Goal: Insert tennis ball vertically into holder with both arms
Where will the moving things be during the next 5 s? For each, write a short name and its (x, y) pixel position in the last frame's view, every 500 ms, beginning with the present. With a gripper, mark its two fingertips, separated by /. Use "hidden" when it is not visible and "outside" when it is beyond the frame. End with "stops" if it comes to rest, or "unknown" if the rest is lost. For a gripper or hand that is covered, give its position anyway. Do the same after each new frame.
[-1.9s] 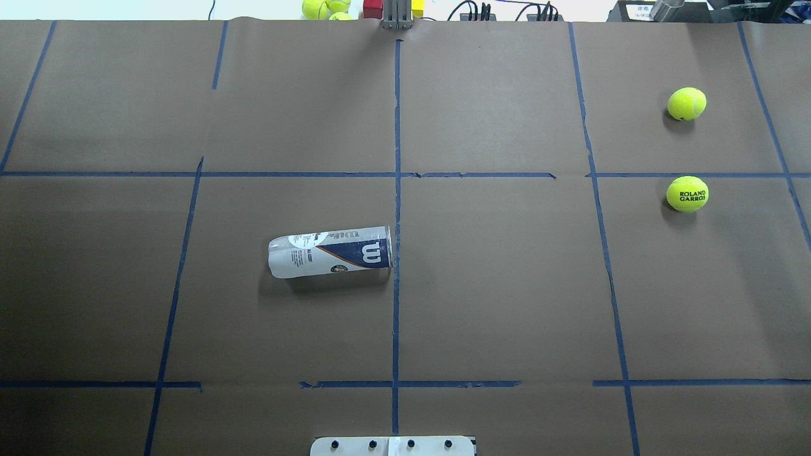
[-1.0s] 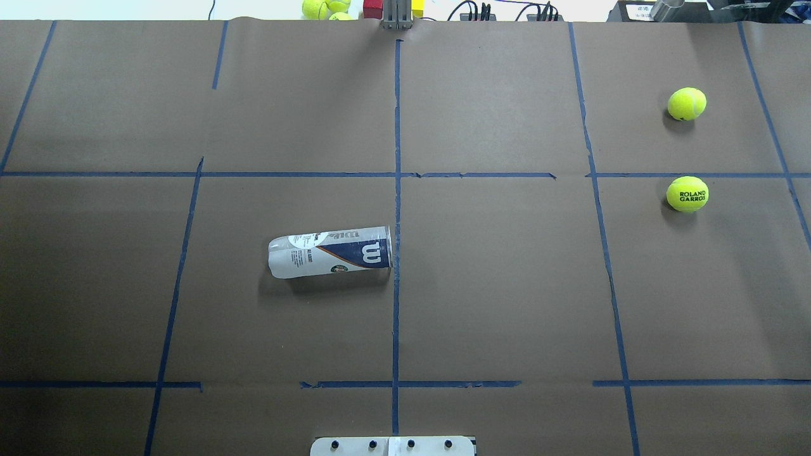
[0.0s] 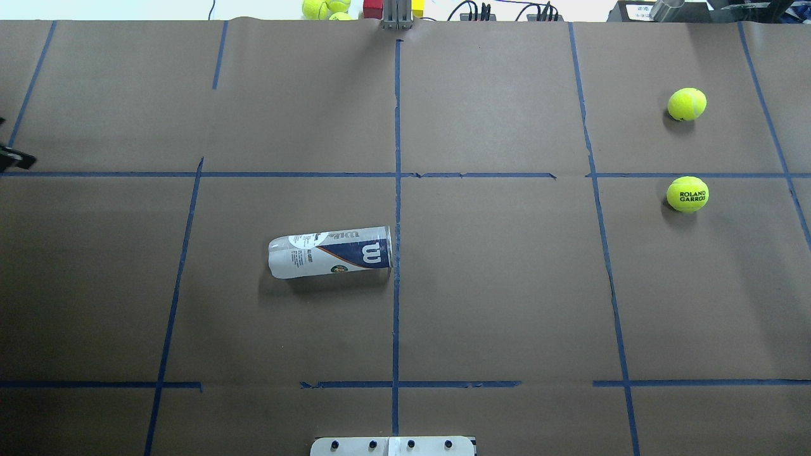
Wilson tennis ball can: (329, 252) (329, 252) (329, 252) (329, 252) (329, 252) (329, 252) (329, 252) (329, 252) (331, 251) (336, 242) (357, 224)
robot's left gripper: (15, 126)/(42, 163) (218, 158)/(232, 202) (319, 198)/(336, 246) (343, 210)/(353, 261) (361, 216)/(368, 265) (365, 224)/(372, 272) (368, 226)/(374, 272) (367, 228)/(373, 272) (367, 235)/(371, 266) (376, 230)/(380, 258) (402, 204)/(408, 234)

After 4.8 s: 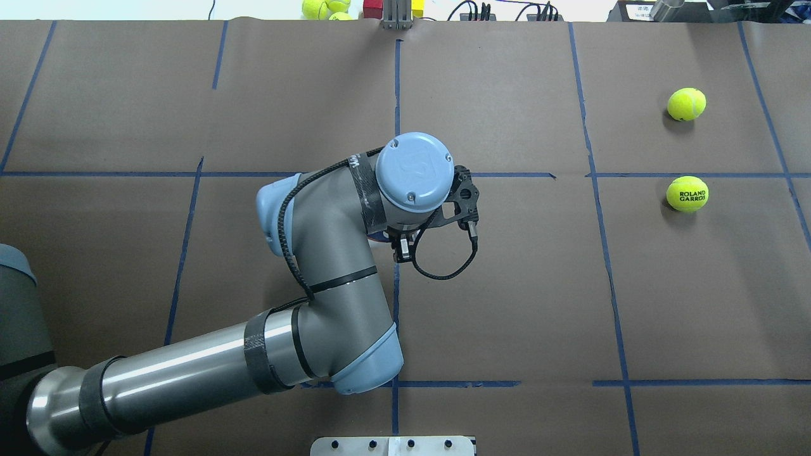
Wilson tennis ball can: (342, 228) (386, 216) (430, 204) (426, 191) (412, 190) (398, 195) (392, 205) (388, 213) stops
robot's left gripper: (392, 212)/(396, 242) (436, 192)/(445, 224) (464, 167)/(478, 200) (448, 154)/(463, 187) (430, 156)/(443, 189) (408, 163)/(420, 195) (402, 177)/(414, 207) (396, 183)/(410, 216) (393, 179)/(410, 216) stops

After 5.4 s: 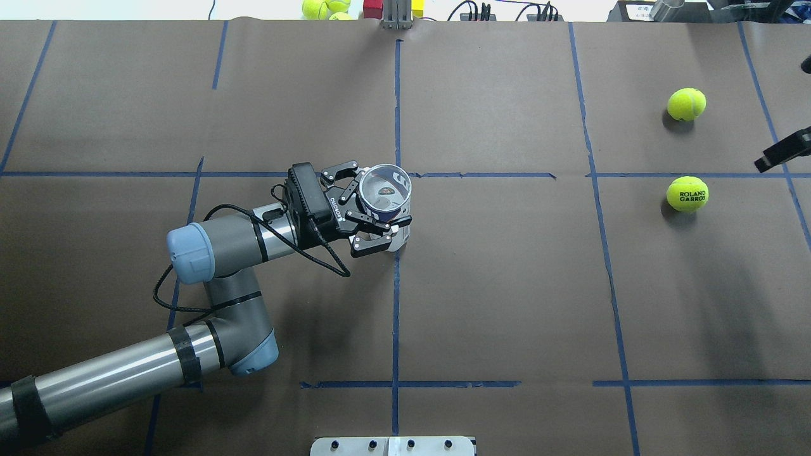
Roland Garros tennis ball: (687, 194) (687, 194) (687, 194) (687, 194) (672, 183) (654, 171) (608, 168) (533, 175) (464, 174) (405, 161) (387, 158)
robot's right gripper: (759, 169)/(801, 153) (697, 179)/(738, 165) (674, 192)/(714, 176) (666, 204)/(703, 188) (664, 201)/(691, 189) (635, 180)/(664, 172) (585, 175)/(619, 169) (506, 182)/(544, 182) (436, 177)/(480, 181) (379, 160)/(424, 167) (356, 158)/(399, 164)

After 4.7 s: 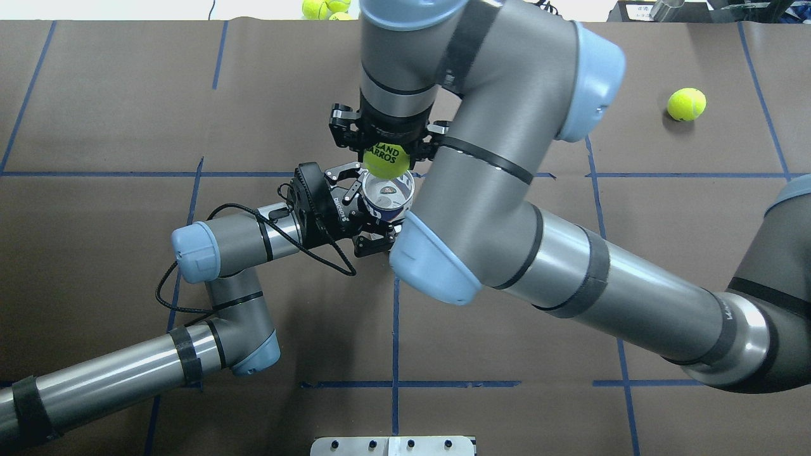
robot's right gripper: (365, 158)/(409, 164) (357, 160)/(400, 165) (365, 165)/(408, 170) (363, 167)/(414, 173) (358, 167)/(417, 174) (384, 170)/(446, 173) (460, 157)/(520, 154) (531, 141)/(588, 130) (616, 108)/(669, 87) (657, 98)/(702, 76) (678, 113)/(717, 89)

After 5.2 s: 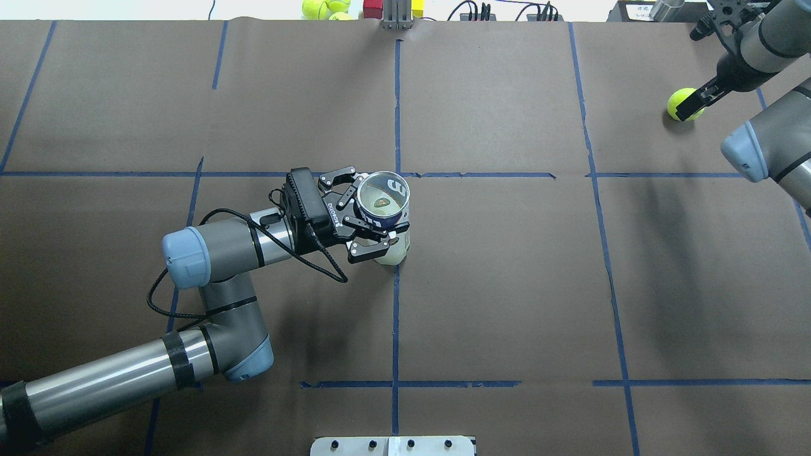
plain yellow tennis ball: (687, 104) (687, 104) (687, 104) (683, 99) (680, 93) (673, 86) (649, 77) (609, 99) (531, 149) (464, 177) (411, 180)
robot's right gripper: (679, 117)/(716, 93) (677, 118)/(713, 94) (675, 114)/(711, 89) (671, 117)/(707, 91) (673, 116)/(697, 98) (661, 97)/(686, 81) (632, 83)/(662, 72) (588, 107)/(623, 99) (515, 155)/(554, 154) (434, 178)/(478, 182) (378, 175)/(422, 180)

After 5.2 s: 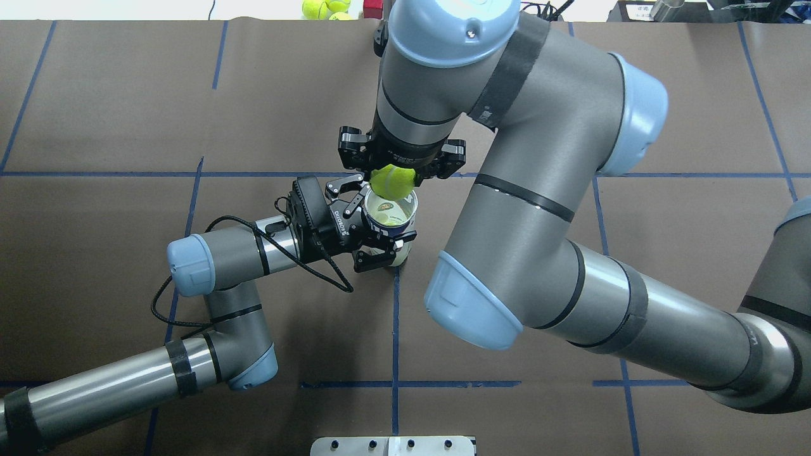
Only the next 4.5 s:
plain yellow tennis ball: (393, 177) (388, 188) (388, 199) (391, 203) (392, 207) (391, 215) (391, 223) stops
robot's left gripper: (397, 190)/(416, 232) (398, 191)/(416, 231) (398, 191)/(416, 230) (398, 191)/(416, 230) (397, 191)/(416, 231) (397, 192)/(415, 231) (396, 191)/(415, 232) (391, 189)/(412, 235) (387, 184)/(409, 234) (376, 152)/(400, 205)
robot's right gripper: (370, 176)/(414, 180) (365, 185)/(409, 188) (365, 198)/(408, 201) (369, 199)/(411, 201) (374, 198)/(416, 200) (365, 196)/(426, 198) (366, 195)/(428, 195) (425, 173)/(486, 168) (506, 158)/(561, 144) (590, 151)/(641, 130)

